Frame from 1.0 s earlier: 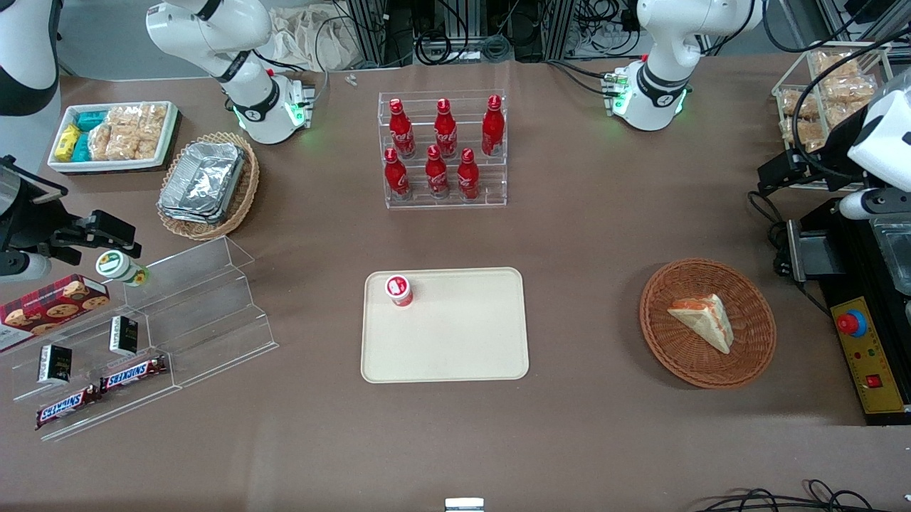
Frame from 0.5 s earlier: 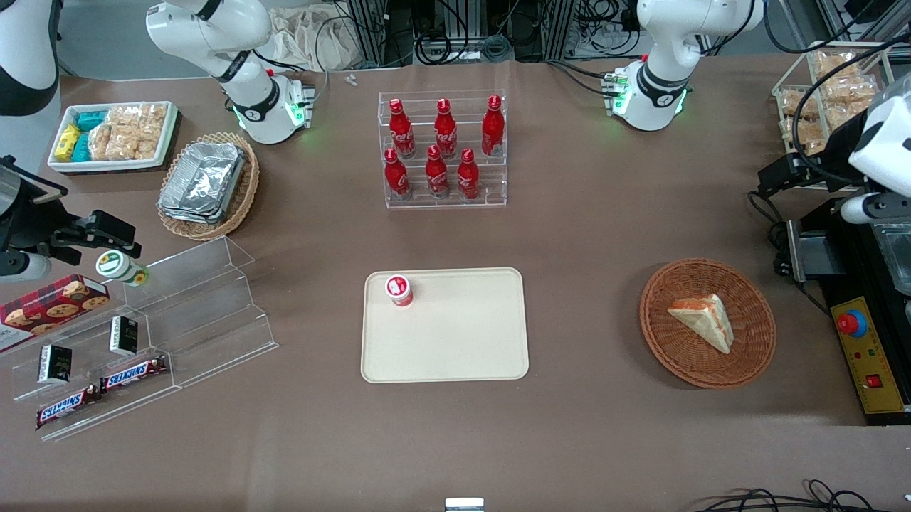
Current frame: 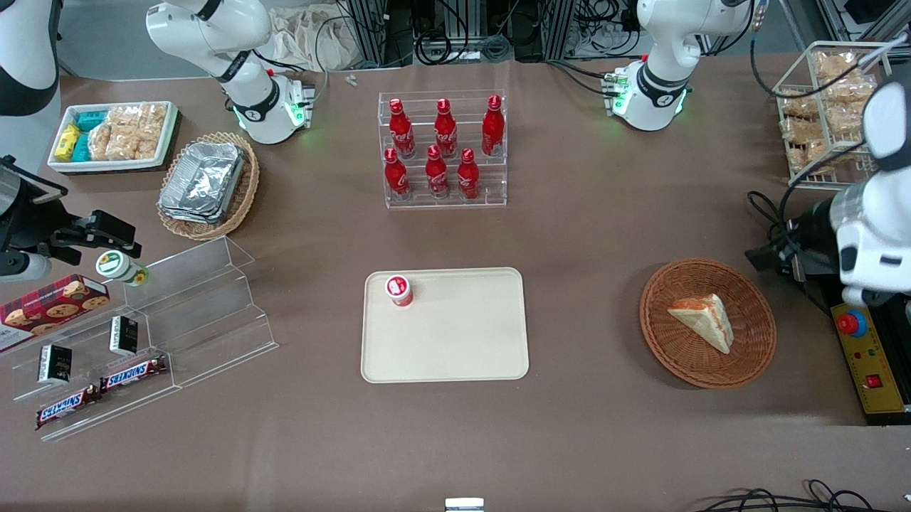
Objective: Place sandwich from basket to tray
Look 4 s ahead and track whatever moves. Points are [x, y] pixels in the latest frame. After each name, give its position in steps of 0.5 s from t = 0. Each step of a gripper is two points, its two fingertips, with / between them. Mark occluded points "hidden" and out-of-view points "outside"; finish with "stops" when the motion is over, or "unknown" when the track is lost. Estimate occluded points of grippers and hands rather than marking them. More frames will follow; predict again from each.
triangular sandwich: [703, 320] [703, 320] [703, 320] [703, 320] [679, 292] [591, 289] [508, 316] [505, 327] [505, 327]
right gripper: [746, 255]/[754, 267] [730, 278]/[740, 282] [715, 302]/[725, 297] [699, 326]/[710, 311] [676, 293]/[687, 280] [585, 288]/[598, 280] [501, 323]/[520, 323] [494, 336]/[517, 336] [511, 311]/[541, 309]

